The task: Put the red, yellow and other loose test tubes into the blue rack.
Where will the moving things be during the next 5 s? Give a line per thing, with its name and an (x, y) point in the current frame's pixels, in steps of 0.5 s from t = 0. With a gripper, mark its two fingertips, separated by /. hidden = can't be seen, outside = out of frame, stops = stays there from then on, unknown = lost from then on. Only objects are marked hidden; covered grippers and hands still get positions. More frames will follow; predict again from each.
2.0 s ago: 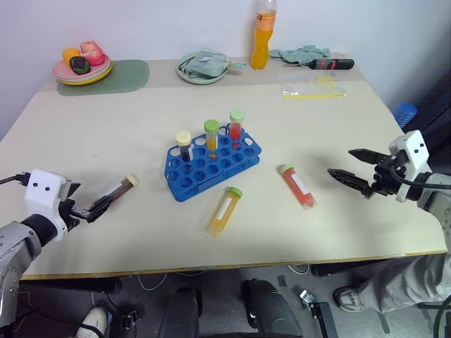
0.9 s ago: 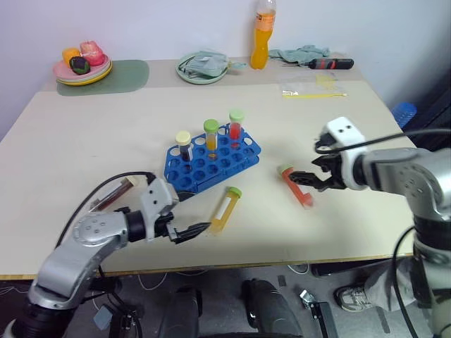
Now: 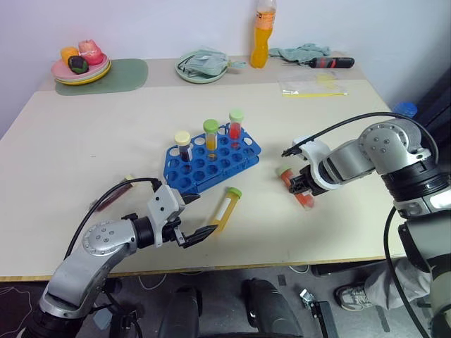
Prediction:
red test tube with light green cap: (296, 187) (268, 117) (250, 129) (249, 130) (249, 132) (248, 133) (248, 144) (246, 144) stops
yellow test tube with green cap: (225, 211) (225, 211) (223, 211) (223, 211) (223, 211) (223, 211) (222, 211) (218, 210) (210, 208) (202, 208) (201, 208)
left gripper: (201, 196)/(218, 225) (190, 186)/(209, 212) (188, 180)/(207, 206) (188, 179)/(207, 205) (188, 179)/(207, 205) (187, 178)/(206, 204) (178, 176)/(197, 201) (162, 174)/(183, 198) (154, 177)/(174, 201) (149, 174)/(171, 197) (138, 175)/(161, 196)
right gripper: (289, 190)/(299, 175) (256, 119)/(276, 117) (241, 128)/(258, 127) (241, 130)/(257, 129) (240, 132)/(256, 131) (240, 134)/(255, 132) (242, 150)/(266, 138) (240, 177)/(261, 166) (201, 186)/(225, 181) (204, 189)/(227, 183) (195, 197)/(214, 187)

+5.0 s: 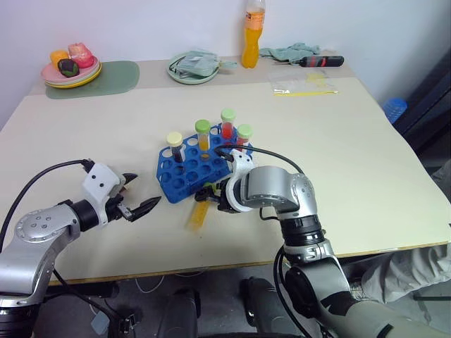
red test tube with light green cap: (242, 144) (245, 144) (245, 144) (245, 144) (245, 144) (245, 144) (245, 144) (244, 144) (247, 144) (254, 144) (255, 144)
yellow test tube with green cap: (201, 208) (215, 205) (225, 164) (218, 141) (218, 146) (219, 150) (220, 153) (219, 155) (221, 155) (230, 155) (231, 155)
dark brown test tube with cream cap: (106, 196) (108, 196) (107, 196) (108, 195) (109, 194) (110, 195) (110, 195) (108, 196) (118, 190) (159, 162) (201, 154)
left gripper: (138, 175)/(161, 196) (138, 175)/(162, 196) (144, 171)/(167, 194) (143, 172)/(166, 193) (137, 172)/(161, 193) (131, 169)/(156, 188) (125, 167)/(151, 184) (109, 178)/(132, 195) (115, 181)/(130, 196) (155, 156)/(169, 168) (195, 148)/(210, 158)
right gripper: (195, 197)/(214, 187) (209, 197)/(220, 184) (217, 163)/(232, 153) (210, 140)/(225, 132) (210, 147)/(225, 136) (207, 150)/(224, 133) (205, 154)/(224, 130) (211, 178)/(226, 145) (213, 195)/(224, 161) (227, 192)/(239, 163) (235, 191)/(249, 166)

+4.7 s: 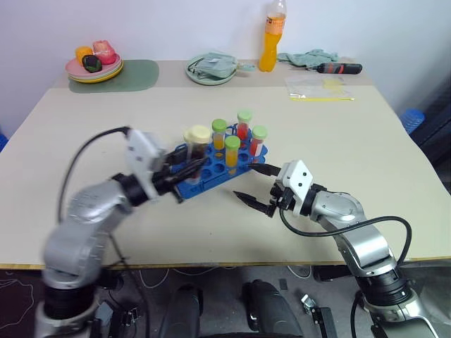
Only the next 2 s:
dark brown test tube with cream cap: (197, 154) (204, 155) (209, 155) (205, 163) (202, 167)
left gripper: (192, 147)/(207, 160) (198, 148)/(211, 157) (203, 149)/(217, 155) (198, 149)/(225, 161) (156, 166)/(188, 182)
right gripper: (233, 191)/(247, 165) (237, 190)/(251, 166) (237, 192)/(252, 169) (236, 194)/(251, 171) (270, 194)/(283, 172)

